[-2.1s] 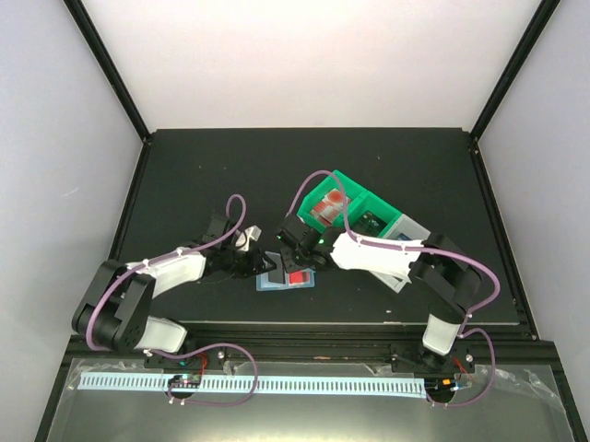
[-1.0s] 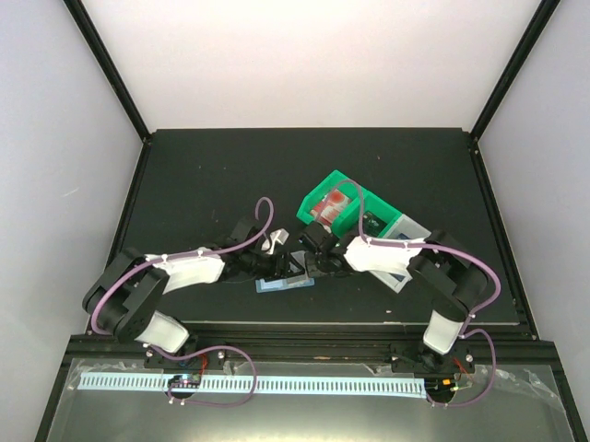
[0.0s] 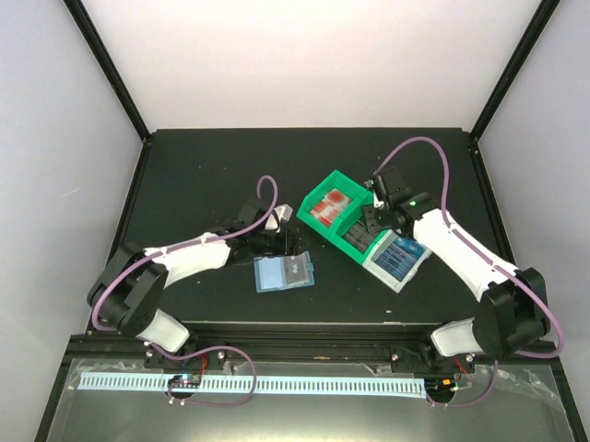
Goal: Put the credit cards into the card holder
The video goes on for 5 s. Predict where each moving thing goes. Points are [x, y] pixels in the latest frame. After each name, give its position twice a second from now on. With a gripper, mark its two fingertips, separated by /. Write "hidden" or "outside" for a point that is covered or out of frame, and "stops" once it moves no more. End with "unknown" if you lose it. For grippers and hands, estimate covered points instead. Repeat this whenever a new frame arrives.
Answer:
green and white card bins: [363, 229] [363, 229] [363, 229] [345, 219] [334, 211] [331, 207] [337, 209] stops
blue credit card: [407, 245] [407, 245] [407, 245] [386, 239] [372, 231] [369, 227] [376, 228] stops
robot's left gripper: [294, 247]/[312, 245] [310, 256]/[329, 254] [322, 251]/[344, 249] [307, 245]/[335, 243] [294, 232]/[322, 227] [291, 229]/[314, 220] [304, 231]/[325, 222] [309, 230]/[329, 223] [304, 226]/[321, 220] stops
robot's right gripper: [365, 218]/[385, 214] [393, 237]/[410, 235] [393, 243]/[409, 241] [364, 234]/[379, 232] [338, 219]/[354, 217] [340, 218]/[354, 213] [346, 223]/[364, 216] [362, 229]/[380, 224] [364, 233]/[379, 227] [370, 234]/[381, 229] [371, 232]/[381, 229]

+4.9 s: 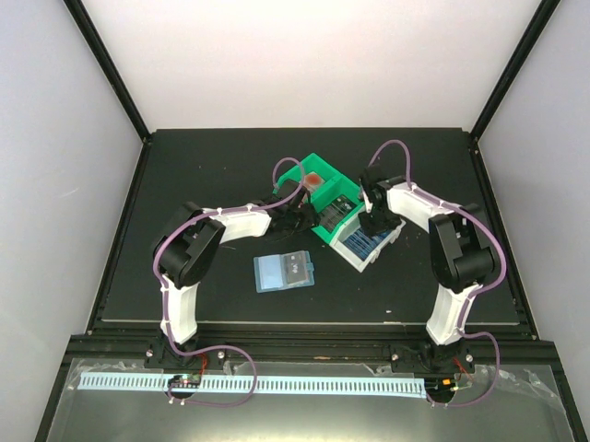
robot's right gripper: [371, 233]/[381, 230] [372, 231]/[382, 230] [369, 231]/[380, 231] [373, 229]/[383, 229] [382, 222]/[391, 222] [380, 226]/[391, 221] [376, 219]/[379, 218] [374, 213]/[379, 212] [367, 228]/[380, 225] [367, 228]/[380, 224] [376, 224]/[385, 220]

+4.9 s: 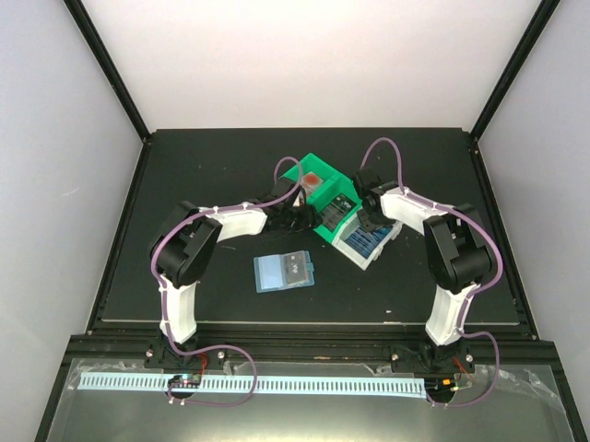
robot's right gripper: [375, 223]/[384, 220] [366, 222]/[375, 216] [371, 230]/[376, 224] [374, 223]/[379, 218] [371, 220]/[379, 213] [363, 222]/[372, 214] [360, 222]/[372, 212] [355, 225]/[368, 216] [360, 223]/[370, 217] [362, 219]/[373, 213] [363, 219]/[375, 216]

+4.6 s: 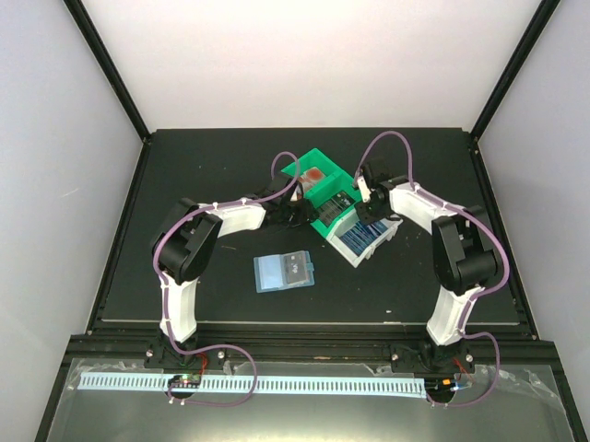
blue credit card: [373, 226] [374, 224] [375, 223] [374, 224] [372, 193] [357, 191] [329, 220] [301, 249] [292, 262] stops
robot's left gripper: [303, 220]/[317, 216] [303, 220]/[317, 215] [303, 220]/[317, 215] [303, 220]/[317, 215] [301, 221]/[319, 216] [298, 214]/[320, 209] [284, 243]/[302, 239] [261, 265]/[277, 261] [253, 273]/[265, 271] [250, 279]/[261, 276] [251, 279]/[260, 277]
robot's right gripper: [363, 217]/[375, 212] [364, 219]/[375, 217] [372, 211]/[378, 209] [382, 222]/[386, 220] [379, 207]/[379, 207] [356, 203]/[356, 203] [321, 243]/[321, 243] [291, 253]/[291, 253] [289, 267]/[289, 267] stops

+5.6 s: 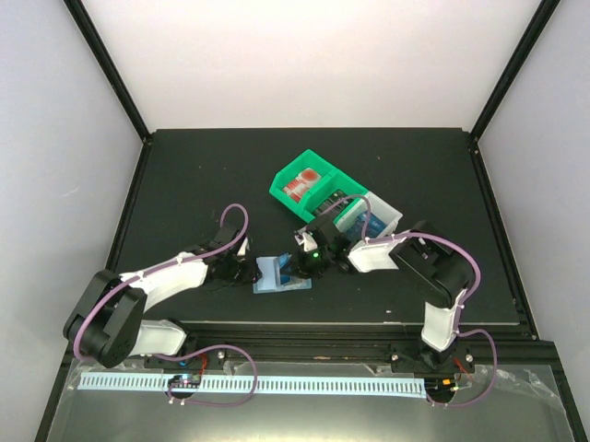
blue credit card: [287, 268] [285, 268] [284, 270] [286, 271] [283, 271] [274, 273] [272, 273] stops
robot's left gripper: [252, 277]/[261, 275] [252, 277]/[261, 275] [252, 278]/[260, 276] [251, 278]/[260, 276] [251, 278]/[260, 276] [251, 279]/[260, 277] [241, 272]/[256, 269] [229, 246]/[259, 241] [258, 218]/[285, 214] [281, 204]/[304, 195] [278, 201]/[301, 191]
robot's right gripper: [281, 273]/[281, 273] [279, 272]/[280, 272] [275, 272]/[281, 274] [276, 271]/[291, 275] [274, 268]/[289, 271] [263, 273]/[277, 275] [270, 260]/[288, 258] [310, 189]/[333, 180] [326, 179]/[343, 169] [325, 195]/[336, 186] [333, 198]/[344, 189]

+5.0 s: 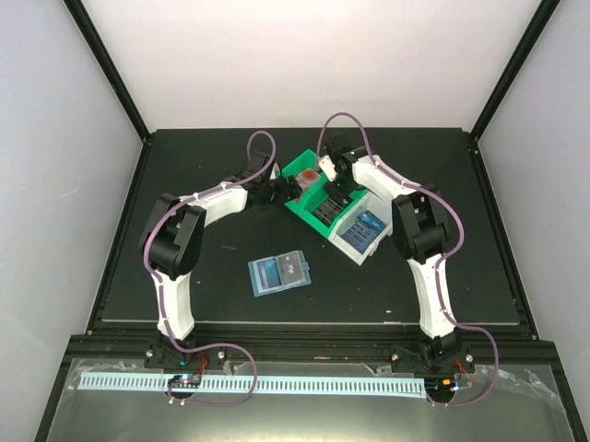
robot's right gripper: [333, 198]/[344, 189] [331, 199]/[342, 190] [336, 193]/[342, 188] [342, 185]/[348, 180] [335, 192]/[344, 184] [337, 194]/[345, 187] [340, 192]/[346, 187] [339, 193]/[347, 186] stops

